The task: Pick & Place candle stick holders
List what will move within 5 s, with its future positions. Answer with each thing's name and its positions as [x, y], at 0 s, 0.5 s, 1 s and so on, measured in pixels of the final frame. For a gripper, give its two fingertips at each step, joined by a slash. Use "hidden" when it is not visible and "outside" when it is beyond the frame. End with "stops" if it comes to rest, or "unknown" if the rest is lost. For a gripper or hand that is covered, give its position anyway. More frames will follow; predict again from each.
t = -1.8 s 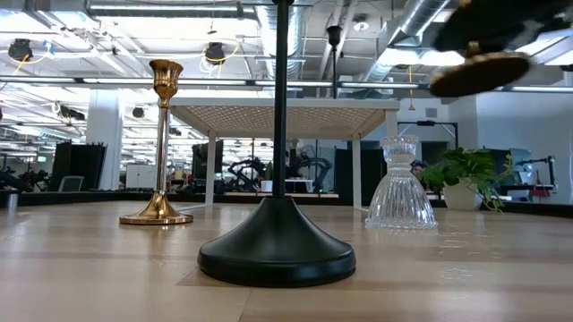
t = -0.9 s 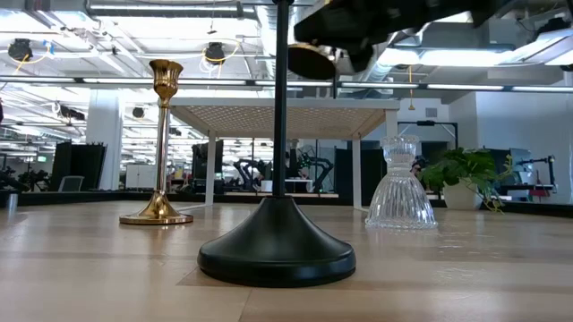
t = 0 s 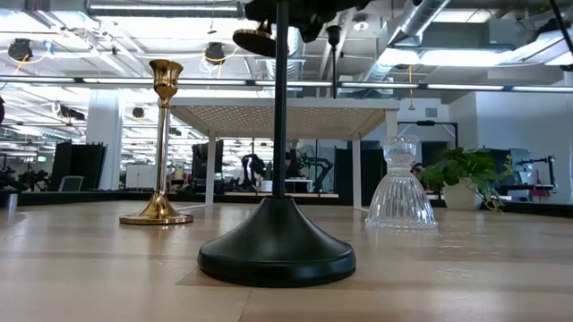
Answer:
gold candlestick holder: [264, 13] [274, 22] [278, 27] [278, 28] [278, 27] [278, 26] [272, 26] [255, 22] [241, 27] [237, 55] [236, 70]
left gripper: outside [267, 9]/[247, 12] [277, 2]/[258, 4] [285, 3]/[270, 4] [286, 3]/[277, 4] [286, 3]/[280, 4] [281, 2]/[276, 3] [274, 0]/[269, 2] outside [249, 40]/[244, 42] [248, 60]/[243, 62]
right gripper: [244, 10]/[249, 15] [252, 27]/[255, 33] [254, 38]/[259, 43] [254, 39]/[259, 45] [254, 38]/[259, 43] [253, 36]/[260, 43] [254, 33]/[263, 44] [269, 32]/[277, 42] [315, 34]/[321, 38] [371, 37]/[376, 39] [398, 42]/[404, 45]

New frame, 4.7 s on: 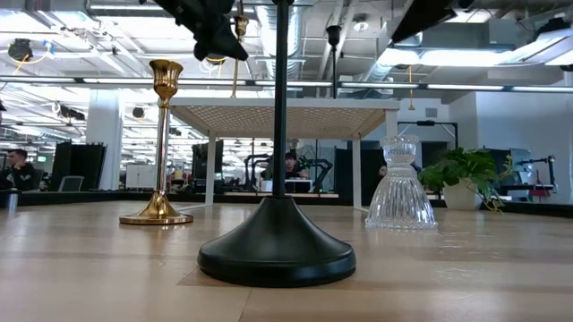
left gripper: [248, 56]/[243, 58] [249, 63]/[243, 65] [249, 69]/[244, 71] [248, 70]/[241, 73] [238, 59]/[229, 63] [218, 49]/[209, 53] [190, 39]/[180, 42] [163, 21]/[149, 25] [147, 27]/[131, 32] [129, 26]/[111, 31] [110, 14]/[87, 19]
right gripper: [391, 39]/[397, 41] [403, 44]/[408, 47] [407, 46]/[413, 49] [407, 46]/[413, 49] [407, 46]/[413, 49] [407, 47]/[413, 50] [407, 47]/[413, 50] [404, 47]/[409, 50] [387, 47]/[393, 52] [380, 49]/[386, 55] [387, 51]/[395, 58]

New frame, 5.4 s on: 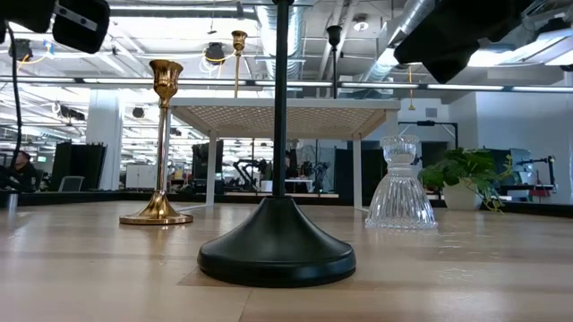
right gripper: [393, 54]/[401, 61] [431, 35]/[418, 51] [414, 49]/[402, 57] [393, 55]/[383, 58] [363, 60]/[353, 65] [353, 46]/[344, 51] [359, 17]/[350, 22] [343, 4]/[336, 20] [312, 6]/[302, 50] [304, 0]/[285, 55] [293, 0]/[277, 41]

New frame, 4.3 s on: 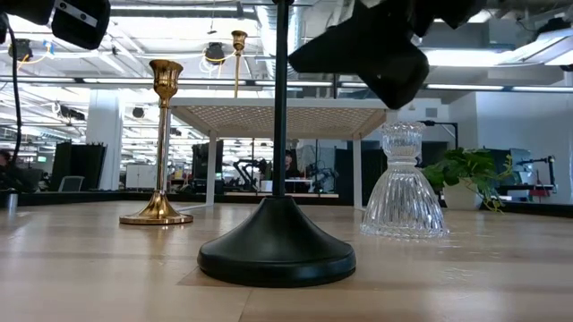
black candlestick holder: [278, 152] [278, 152] [278, 152] [278, 152] [283, 131] [295, 77] [307, 24] [311, 45] [317, 63] [324, 67] [331, 70]
right gripper: [309, 0]/[288, 60] [298, 0]/[280, 47] [284, 0]/[274, 36] [257, 8]/[260, 48] [234, 19]/[244, 72] outside outside [300, 42]/[306, 45] [304, 46]/[310, 48] [311, 52]/[317, 55] [318, 58]/[323, 61]

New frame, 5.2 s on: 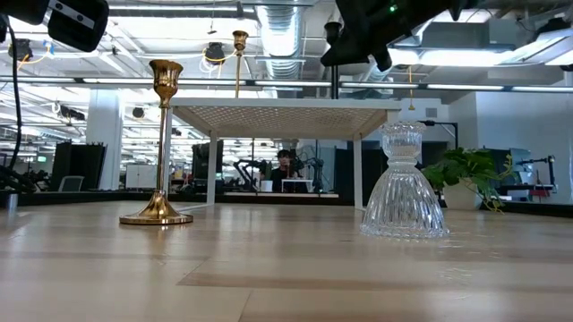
left gripper: [92, 3]/[65, 6] [92, 3]/[65, 6] [92, 3]/[65, 6] [92, 3]/[65, 6] [92, 3]/[65, 6] [92, 3]/[65, 6] [92, 4]/[64, 7] [91, 5]/[61, 9] [90, 7]/[58, 11] stops
right gripper: [321, 60]/[326, 63] [315, 61]/[320, 65] [314, 62]/[320, 66] [321, 62]/[328, 68] [338, 46]/[345, 58] outside outside outside [398, 31]/[387, 45] [396, 19]/[384, 29] [391, 11]/[380, 19]

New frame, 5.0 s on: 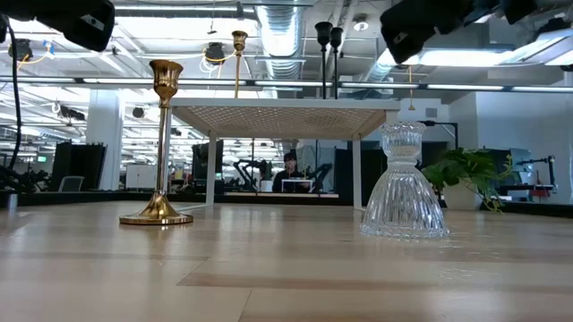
gold candlestick holder: [161, 145] [161, 145] [161, 145] [161, 145] [161, 145] [161, 145] [161, 145] [161, 145] [163, 146] [162, 143] [160, 102]
left gripper: [90, 11]/[58, 15] [90, 36]/[58, 39] [103, 86]/[76, 75] [142, 105]/[112, 103] [128, 99]/[103, 98] [137, 115]/[116, 111] [156, 117]/[137, 122] [175, 119]/[158, 132] [184, 137]/[174, 145] [187, 135]/[181, 141] [188, 91]/[182, 96]
right gripper: [391, 11]/[380, 19] [381, 13]/[371, 22] [381, 13]/[371, 22] [383, 18]/[372, 28] [387, 25]/[376, 36] [387, 25]/[376, 36] [387, 25]/[376, 36] [387, 25]/[376, 36] [387, 25]/[376, 36] [387, 25]/[376, 36] [389, 29]/[379, 40]

